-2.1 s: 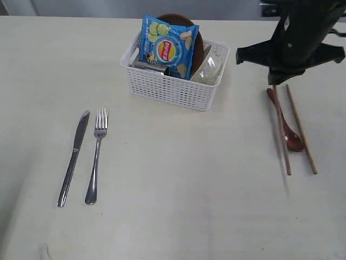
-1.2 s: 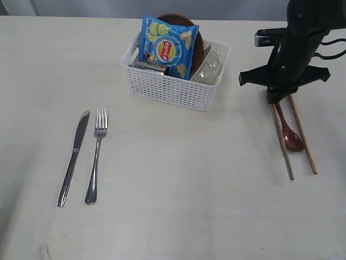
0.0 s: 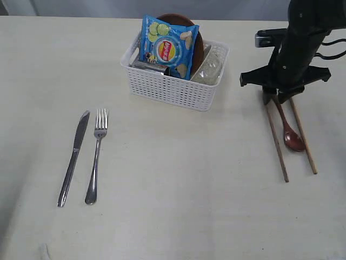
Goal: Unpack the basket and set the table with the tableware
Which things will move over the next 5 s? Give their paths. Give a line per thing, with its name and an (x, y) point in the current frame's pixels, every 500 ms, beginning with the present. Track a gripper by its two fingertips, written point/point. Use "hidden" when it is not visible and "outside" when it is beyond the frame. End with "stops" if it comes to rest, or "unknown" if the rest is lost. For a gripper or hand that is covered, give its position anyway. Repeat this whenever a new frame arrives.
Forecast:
blue bag of chips: (168, 49) (168, 49) (168, 49) (168, 49) (164, 49) (161, 46) (192, 27) (248, 3) (260, 40) (265, 50) (267, 52)
brown wooden plate: (175, 45) (175, 45) (175, 45) (175, 45) (170, 47) (165, 44) (192, 24) (244, 1) (261, 49) (266, 60) (267, 61)
white bowl: (207, 69) (207, 69) (207, 69) (207, 69) (204, 69) (201, 70) (199, 70) stops
robot's right gripper: (264, 103)/(280, 102) (253, 65)/(270, 65) (169, 26)/(185, 26) (178, 27)/(198, 15) (171, 38)/(188, 30) (179, 38)/(182, 36) outside outside (288, 50)/(291, 53) (288, 60)/(290, 63) (293, 47)/(306, 57)

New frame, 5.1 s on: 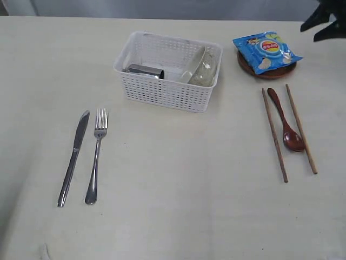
white bowl: (198, 70) (198, 70) (198, 70) (193, 70) (189, 51) (188, 19) (178, 46) (162, 111) (146, 177) (153, 172) (159, 167)
robot's right gripper: (300, 28)/(312, 39) outside (184, 20)/(203, 18) (196, 55)/(215, 52) (203, 43)/(204, 43) outside (195, 23)/(196, 23) (185, 117)/(186, 117) (172, 150)/(173, 150) (181, 145)/(186, 145) (173, 107)/(192, 108)

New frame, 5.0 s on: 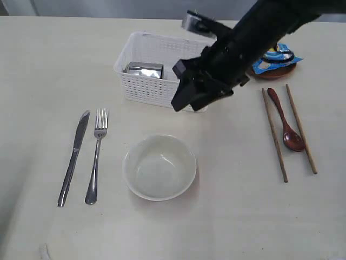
steel cup: (144, 74) (146, 72) (148, 70) (142, 52) (122, 8) (120, 33) (118, 59) (107, 72) (103, 75) (102, 75) (99, 70)
white plastic basket: (169, 71) (168, 71) (167, 71) (167, 71) (167, 71) (174, 70) (181, 68) (189, 66) stops
robot's right gripper: (173, 107)/(192, 108) (159, 37)/(180, 43) (146, 65)/(163, 73) (145, 51)/(147, 52) outside (62, 59)/(64, 57) (89, 87)/(91, 84) (101, 79)/(102, 77) (93, 87)/(95, 85) (92, 86)/(93, 84) (88, 80)/(90, 78)

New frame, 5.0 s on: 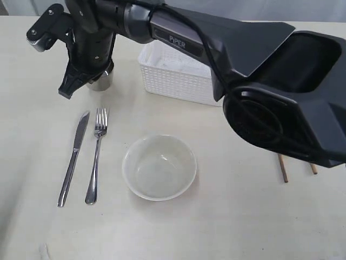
dark red wooden spoon: hidden hidden hidden hidden hidden (286, 121) (286, 121) (286, 121) (286, 121) (278, 97) (217, 80)
steel cup: (99, 70) (99, 75) (99, 77) stops
robot's right gripper: (88, 80)/(90, 78) (89, 84)/(90, 82) (92, 90)/(93, 88) (86, 93)/(98, 77) (78, 21)/(78, 20) outside outside (260, 86)/(273, 88) (271, 101)/(284, 102) (270, 99)/(277, 100) (191, 39)/(198, 39)

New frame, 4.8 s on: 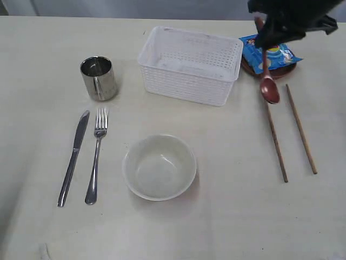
wooden chopstick: (275, 135) (275, 135) (275, 135) (275, 135) (275, 135) (275, 135) (275, 135) (275, 135) (275, 135) (280, 107) (195, 105)
dark red wooden spoon: (267, 62) (144, 107) (147, 139) (148, 147) (148, 152) stops
robot's right gripper: (253, 44)/(260, 46) (124, 97)/(131, 92) (127, 130)/(133, 125) (128, 138)/(139, 129) (166, 71)/(180, 63) (282, 70)/(298, 69) (275, 116)/(290, 117) (263, 126)/(277, 126) (266, 132)/(281, 131) (276, 114)/(279, 114) (185, 91)/(187, 89)

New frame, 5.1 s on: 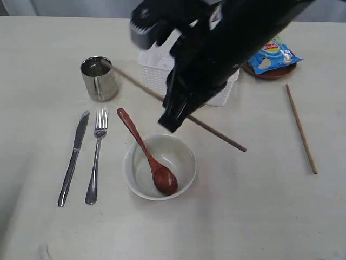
wooden chopstick: (174, 106) (179, 152) (162, 145) (167, 145) (164, 151) stops
wooden chopstick: (301, 129) (301, 129) (301, 129) (301, 129) (301, 129) (301, 129) (301, 129) (301, 129) (300, 128) (248, 77) (200, 128)
robot's right gripper: (170, 105)/(172, 102) (173, 154)/(173, 151) (158, 148)/(158, 145) (161, 148)/(162, 145) (163, 157)/(167, 138) (226, 66)/(240, 51) (298, 76)/(317, 74) (288, 115)/(305, 114) (293, 128)/(302, 128) (263, 58)/(266, 57) (175, 150)/(176, 146)

